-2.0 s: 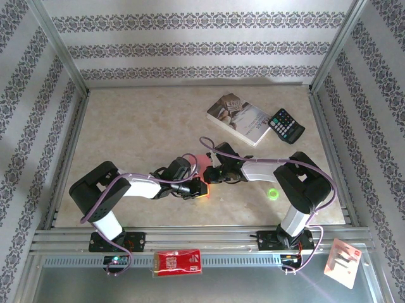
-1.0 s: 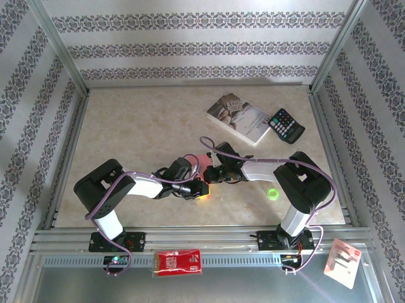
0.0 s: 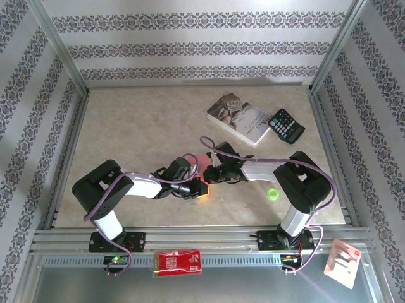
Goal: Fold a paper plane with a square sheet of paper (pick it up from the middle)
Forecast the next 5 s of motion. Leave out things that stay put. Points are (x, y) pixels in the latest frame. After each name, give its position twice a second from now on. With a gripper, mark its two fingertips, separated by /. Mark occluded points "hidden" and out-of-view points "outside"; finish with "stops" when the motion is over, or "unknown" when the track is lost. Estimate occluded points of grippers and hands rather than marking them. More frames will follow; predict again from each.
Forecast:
robot's left gripper: (208, 193)/(209, 193) (208, 193)/(209, 193) (208, 193)/(209, 193) (208, 195)/(210, 195) (199, 183)/(200, 183) (194, 160)/(195, 160) (196, 163)/(198, 163) stops

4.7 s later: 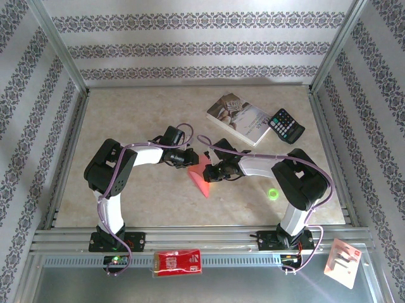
robot's left gripper: (197, 164)/(199, 164) (197, 164)/(199, 163) (197, 164)/(199, 164) (197, 163)/(200, 162) (189, 164)/(190, 163) (205, 189)/(205, 189) (208, 191)/(208, 191) (208, 192)/(208, 192) (211, 191)/(211, 191) (210, 195)/(210, 195) (207, 190)/(207, 190)

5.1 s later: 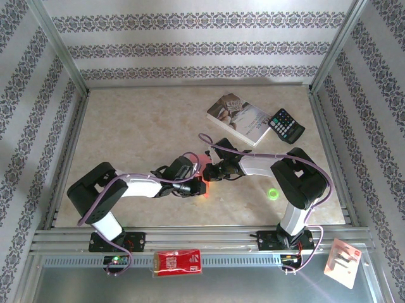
robot's left gripper: (207, 191)/(207, 191) (206, 188)/(206, 188) (203, 188)/(203, 188) (199, 180)/(199, 180) (196, 180)/(197, 180) (196, 175)/(196, 175) (194, 177)/(194, 177) stops
robot's right gripper: (205, 178)/(205, 178) (205, 178)/(205, 178) (205, 178)/(205, 178) (205, 178)/(205, 178) (205, 178)/(205, 178) (205, 178)/(205, 178) (205, 178)/(205, 178) (207, 176)/(210, 176) (198, 184)/(199, 184) (198, 190)/(199, 190) (202, 194)/(202, 194)

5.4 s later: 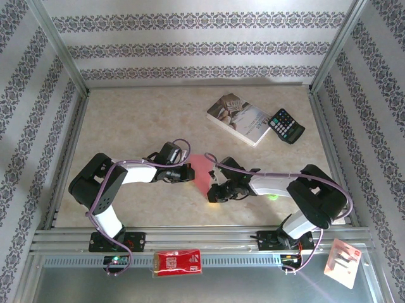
robot's left gripper: (194, 177)/(194, 177) (194, 177)/(194, 177) (193, 178)/(193, 178) (199, 182)/(199, 182) (198, 185)/(198, 185) (194, 179)/(194, 179) (186, 167)/(186, 167) (180, 170)/(185, 168) (185, 176)/(192, 173) (189, 178)/(196, 175) (191, 176)/(197, 174)
robot's right gripper: (208, 200)/(208, 200) (200, 191)/(200, 191) (202, 192)/(202, 192) (202, 192)/(202, 192) (203, 192)/(203, 192) (203, 192)/(203, 192) (203, 192)/(203, 192) (206, 189)/(206, 189) (210, 181)/(210, 181) stops

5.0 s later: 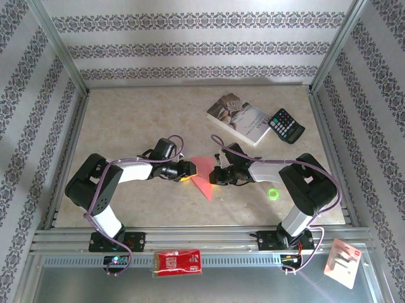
robot's right gripper: (210, 181)/(210, 181) (210, 181)/(210, 181) (210, 181)/(210, 181) (210, 179)/(214, 179) (198, 188)/(207, 184) (196, 186)/(205, 182) (197, 184)/(203, 181) (200, 184)/(204, 183) stops

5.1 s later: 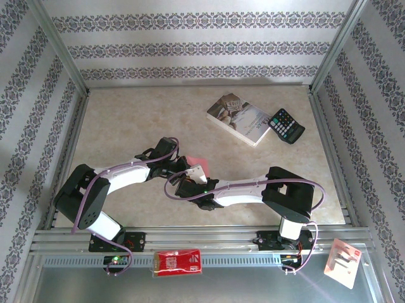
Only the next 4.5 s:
robot's left gripper: (194, 175)/(194, 175) (194, 175)/(194, 175) (194, 176)/(194, 176) (187, 170)/(192, 165) (185, 174)/(187, 172) (190, 178)/(191, 178) stops

